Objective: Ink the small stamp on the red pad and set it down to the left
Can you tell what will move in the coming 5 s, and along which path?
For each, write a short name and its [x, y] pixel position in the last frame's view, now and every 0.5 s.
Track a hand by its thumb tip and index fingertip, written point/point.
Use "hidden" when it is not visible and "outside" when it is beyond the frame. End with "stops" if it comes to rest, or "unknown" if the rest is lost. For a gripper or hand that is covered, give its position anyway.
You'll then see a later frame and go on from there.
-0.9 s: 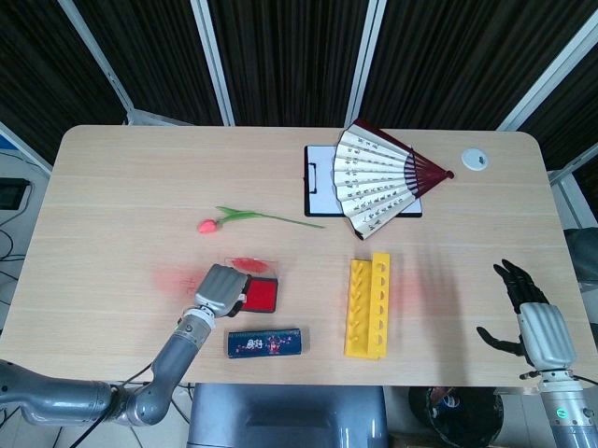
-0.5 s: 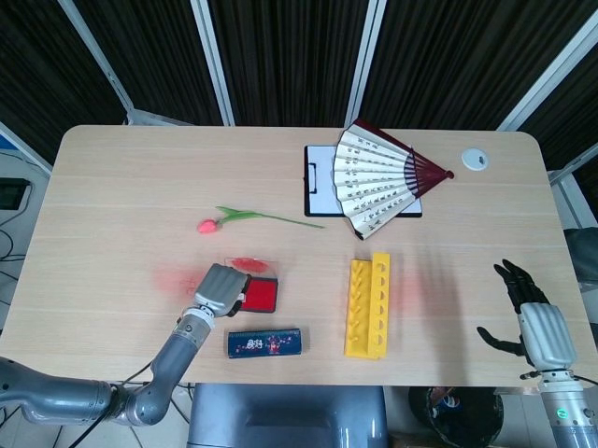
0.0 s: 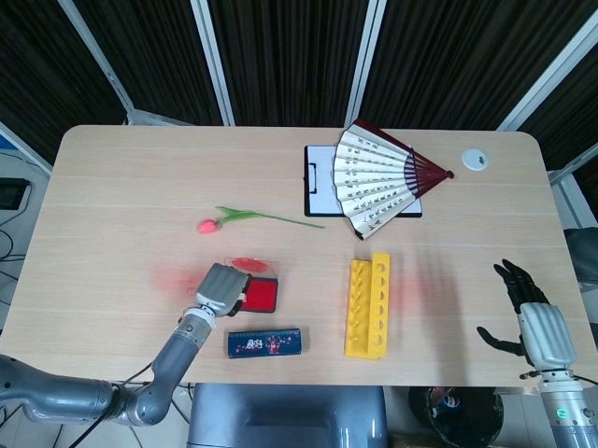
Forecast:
small red and white stamp: [237, 296] [238, 296] [239, 295] [241, 294] [239, 294] [238, 295] [235, 293] [208, 287] [189, 285] [190, 289] [191, 292]
left robot hand: [240, 301]/[245, 289] [242, 301]/[247, 289] [243, 300]/[248, 288] [244, 299]/[249, 287] [243, 300]/[248, 288] [241, 302]/[246, 289] [238, 299]/[244, 287] [210, 293]/[215, 281] [192, 290]/[196, 278] [192, 294]/[196, 283] [193, 295]/[198, 284]

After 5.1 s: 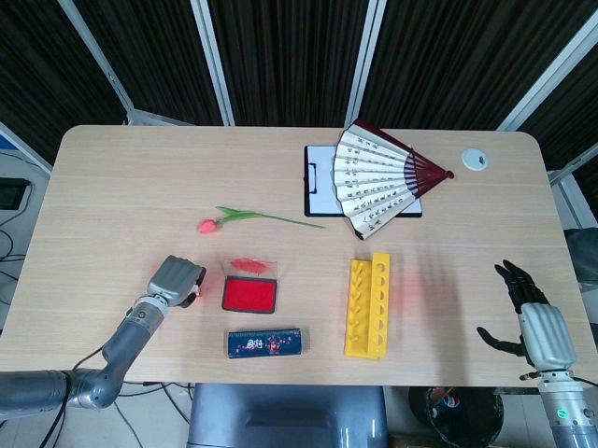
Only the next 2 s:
left robot hand: [193, 295]/[198, 284] [193, 291]/[200, 282] [192, 292]/[200, 282] [190, 297]/[199, 277] [184, 306]/[205, 259]

